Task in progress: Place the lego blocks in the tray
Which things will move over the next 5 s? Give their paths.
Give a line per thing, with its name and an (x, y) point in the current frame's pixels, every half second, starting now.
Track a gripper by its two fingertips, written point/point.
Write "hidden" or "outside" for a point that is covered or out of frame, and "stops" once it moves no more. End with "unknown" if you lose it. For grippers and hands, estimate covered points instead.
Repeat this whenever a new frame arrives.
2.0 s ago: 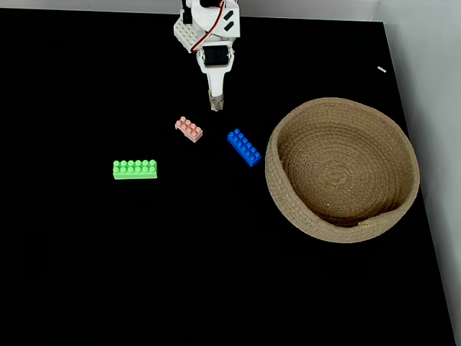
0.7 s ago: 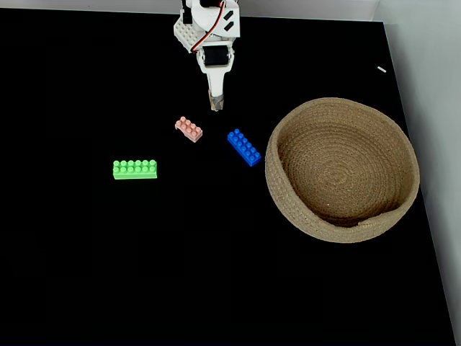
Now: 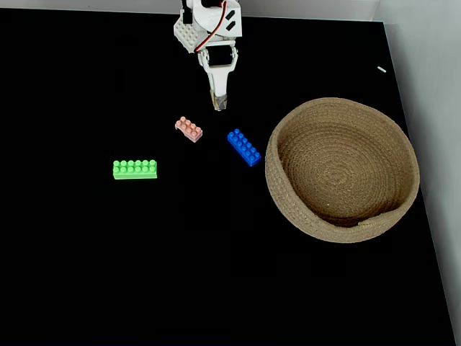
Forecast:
pink lego block: (189, 129) (189, 129) (189, 129) (189, 129) (189, 129) (194, 125) (236, 111) (323, 102) (326, 118) (327, 128) (327, 128)
white robot gripper: (220, 110)/(218, 108) (200, 121)/(207, 114) (164, 123)/(196, 111) (163, 132)/(200, 118) (170, 139)/(200, 124) (189, 132)/(204, 122) (233, 117)/(245, 106) (315, 107)/(323, 96) (258, 129)/(286, 119) (209, 139)/(254, 132) (202, 142)/(249, 134)

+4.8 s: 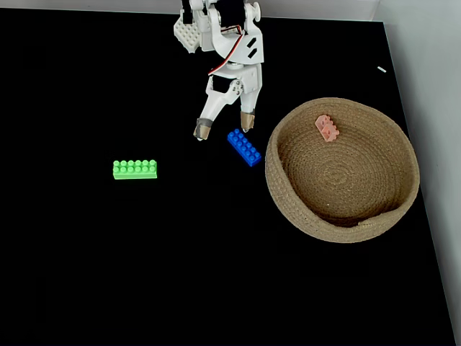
blue lego block: (244, 147) (244, 147) (244, 147) (242, 147) (256, 141) (282, 131) (307, 120) (330, 174) stops
white robot gripper: (200, 139)/(246, 131) (205, 146)/(254, 137) (219, 155)/(257, 143) (232, 157)/(254, 146) (253, 149)/(266, 140) (282, 138)/(291, 128) (310, 127)/(316, 116) (261, 141)/(290, 128) (183, 148)/(197, 132) (110, 172)/(137, 146) (125, 182)/(146, 154)

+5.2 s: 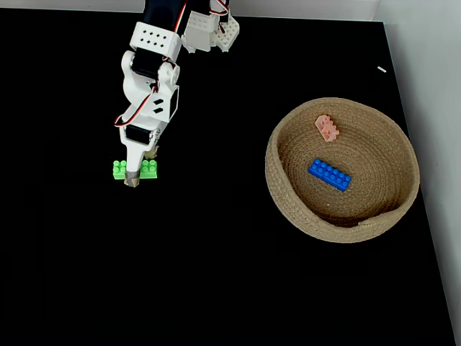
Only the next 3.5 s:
green lego block: (135, 169) (151, 156) (238, 130) (271, 136) (304, 141) (330, 145) stops
white robot gripper: (131, 186)/(150, 158) (154, 170)/(163, 154) (243, 143)/(253, 125) (239, 138)/(246, 125) (234, 132)/(240, 124) (228, 126)/(232, 123) (217, 119)/(218, 116) (216, 115)/(215, 111)

